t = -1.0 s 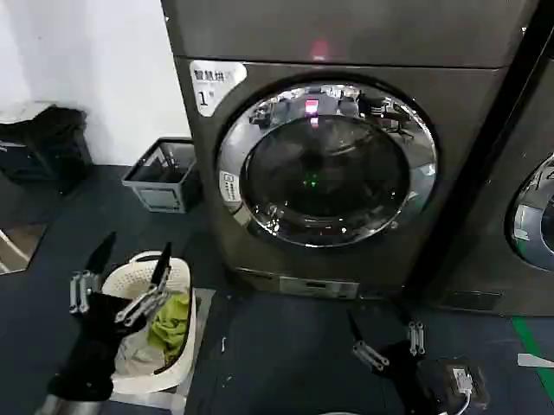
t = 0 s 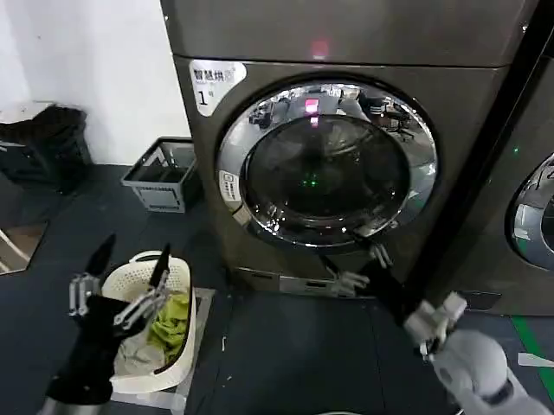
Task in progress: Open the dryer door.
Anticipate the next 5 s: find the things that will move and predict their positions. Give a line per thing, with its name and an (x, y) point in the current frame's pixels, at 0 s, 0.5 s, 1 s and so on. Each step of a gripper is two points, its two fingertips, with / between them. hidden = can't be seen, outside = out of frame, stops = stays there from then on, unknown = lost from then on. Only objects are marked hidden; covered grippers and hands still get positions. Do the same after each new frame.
round glass dryer door: (326, 164) (326, 164) (326, 164) (326, 164) (326, 167) (326, 175) (328, 196) (338, 218) (363, 238) (403, 255) (444, 272)
robot's left gripper: (111, 252)/(160, 259) (109, 253)/(158, 259) (113, 255)/(161, 261) (121, 256)/(168, 264) (120, 251)/(167, 259) (126, 240)/(162, 243) (142, 213)/(173, 220) (189, 202)/(209, 213) (272, 211)/(290, 229) (313, 248)/(328, 272) (351, 270)/(366, 300)
robot's right gripper: (313, 220)/(338, 197) (266, 205)/(286, 182) (244, 202)/(263, 181) (230, 201)/(248, 180) (219, 206)/(235, 182) (233, 247)/(241, 217) (267, 301)/(264, 261) (328, 348)/(321, 302) (464, 274)/(486, 243) outside outside

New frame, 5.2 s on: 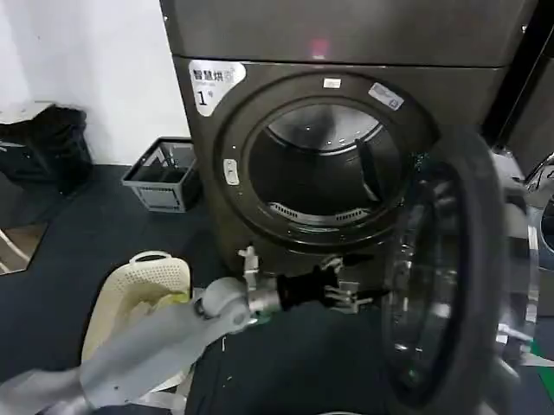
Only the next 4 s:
round glass dryer door: (461, 278) (499, 279) (517, 275) (532, 268) (541, 259) stops
robot's left gripper: (369, 269)/(384, 299) (415, 255)/(435, 287) (455, 253)/(477, 289) (474, 236)/(501, 271) (381, 193)/(407, 217) (289, 198)/(311, 221) (186, 256)/(201, 285) (111, 282)/(117, 315) (91, 298)/(90, 333)

